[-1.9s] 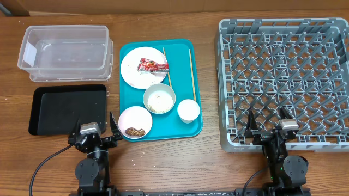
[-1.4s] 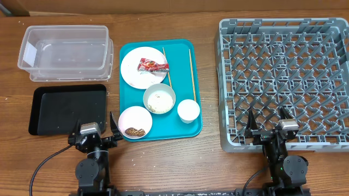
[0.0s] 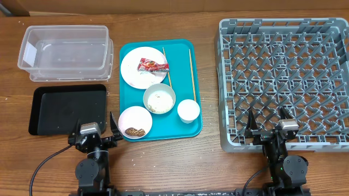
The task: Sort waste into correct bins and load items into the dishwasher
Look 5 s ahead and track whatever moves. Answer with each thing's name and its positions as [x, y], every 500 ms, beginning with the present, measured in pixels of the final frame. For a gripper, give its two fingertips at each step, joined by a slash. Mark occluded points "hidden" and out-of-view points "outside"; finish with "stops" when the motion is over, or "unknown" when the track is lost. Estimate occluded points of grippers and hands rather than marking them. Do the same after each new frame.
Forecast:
crumpled white napkin: [140, 75] [140, 75] [140, 75] [140, 75] [140, 75] [141, 75] [142, 75] [144, 73] [141, 55] [118, 46] [102, 46]
red snack wrapper: [153, 66] [153, 66] [153, 66] [153, 66] [153, 66] [154, 67] [158, 69] [163, 64] [166, 64] [162, 69] [162, 69]
wooden chopstick: [168, 71] [168, 71] [168, 71] [168, 71] [168, 71] [168, 71] [169, 71] [177, 72] [189, 72] stops
robot's left gripper: [80, 119]/[110, 113] [80, 119]/[110, 113] [87, 115]/[117, 113] [94, 66]/[126, 69] [131, 57]/[155, 60] [130, 71]/[153, 63] [138, 75]/[155, 69] [145, 74]/[145, 74] [141, 49]/[141, 49] [110, 37]/[110, 37] [72, 34]/[92, 27]
robot's right gripper: [248, 114]/[280, 111] [246, 115]/[277, 111] [248, 118]/[281, 112] [252, 104]/[288, 99] [238, 98]/[268, 94] [236, 100]/[265, 96] stops

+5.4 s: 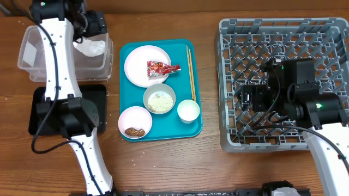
red snack wrapper: [162, 69] [161, 71] [160, 74] [159, 75] [160, 75] [161, 77] [161, 76] [160, 74] [103, 41] [86, 55] hidden
robot's left gripper: [87, 36]/[110, 29] [151, 56]/[172, 61] [157, 66]/[165, 68] [142, 63]/[159, 60] [150, 70]/[151, 70] [150, 56]/[166, 56] [160, 73]/[177, 81] [166, 76]/[166, 76] [88, 21]/[89, 21] [77, 50]/[104, 42] [90, 77]/[122, 71]

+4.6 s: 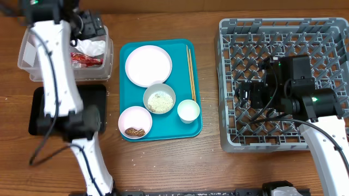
small pink bowl: [135, 122] [135, 122] [135, 122] [124, 114] [112, 105] [85, 95] [91, 84] [76, 78] [88, 87] [126, 122] [134, 126]
brown food scrap: [135, 132] [135, 132] [135, 132] [123, 122] [111, 112] [83, 100] hidden [87, 122] [92, 119] hidden [89, 120]
robot's left gripper: [72, 41]/[101, 32] [102, 91]/[132, 87] [141, 120]/[157, 121] [149, 125]/[149, 125] [144, 102]/[144, 102] [88, 90]/[88, 90] [84, 80]/[84, 80] [67, 75]/[67, 75] [85, 86]/[85, 86] [140, 120]/[140, 120] [139, 120]/[157, 122]

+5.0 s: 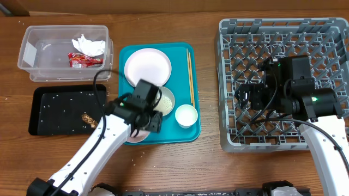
grey bowl: [159, 101] [157, 101] [155, 101] [145, 81] [80, 90] [87, 86] [83, 84] [77, 84] [74, 89] [87, 84] [139, 68]
white rice: [160, 105] hidden hidden [145, 85] [79, 94] hidden hidden [77, 109] stops
robot's left gripper: [139, 120]/[157, 122] [155, 110]/[166, 119] [161, 113]/[162, 113] [160, 85]/[160, 85] [95, 83]/[95, 82] [101, 75]/[101, 75] [86, 85]/[86, 85] [73, 76]/[73, 76] [67, 80]/[67, 80] [82, 79]/[82, 79] [158, 87]/[158, 87]

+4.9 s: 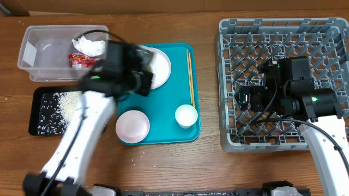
grey bowl: [136, 61] [148, 88] [153, 100] stops
white cup: [187, 116] [187, 116] [187, 116] [190, 108] [192, 89] [192, 73] [191, 72] [190, 71] [192, 73] [198, 76] [197, 75]
robot's left gripper: [149, 78]/[149, 78] [155, 99]/[166, 104] [175, 102]/[188, 109] [180, 112]/[180, 112] [187, 81]/[187, 81] [188, 72]/[188, 72] [188, 72]/[188, 72] [188, 72]/[188, 72] stops
robot's right gripper: [235, 103]/[264, 100] [235, 103]/[264, 100] [235, 103]/[264, 100] [234, 103]/[263, 100] [209, 89]/[228, 80] [203, 87]/[214, 72] [189, 88]/[197, 73] [190, 86]/[196, 74] [195, 82]/[201, 71] [194, 83]/[203, 68] [196, 86]/[202, 75]

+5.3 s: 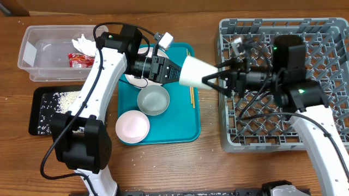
grey bowl: [153, 100] [153, 100] [153, 100] [153, 100] [153, 100] [154, 100] [155, 100] [156, 101] [186, 81] [223, 57] [261, 33]
white cup: [198, 73] [246, 93] [255, 127] [251, 129] stops
robot's left gripper: [190, 75]/[190, 74] [187, 78]/[189, 78] [166, 57]/[172, 58] [159, 57]/[166, 58] [124, 55]/[138, 54] [79, 56]/[112, 50] [83, 55]/[115, 49] stops
robot's right gripper: [199, 83]/[205, 73] [245, 98]/[261, 102] [251, 123]/[270, 128] [242, 122]/[267, 128] [204, 86]/[227, 87] [168, 93]/[186, 91] [166, 94]/[182, 93] [170, 101]/[175, 100] [199, 88]/[199, 88] [273, 30]/[273, 30] [270, 37]/[270, 37]

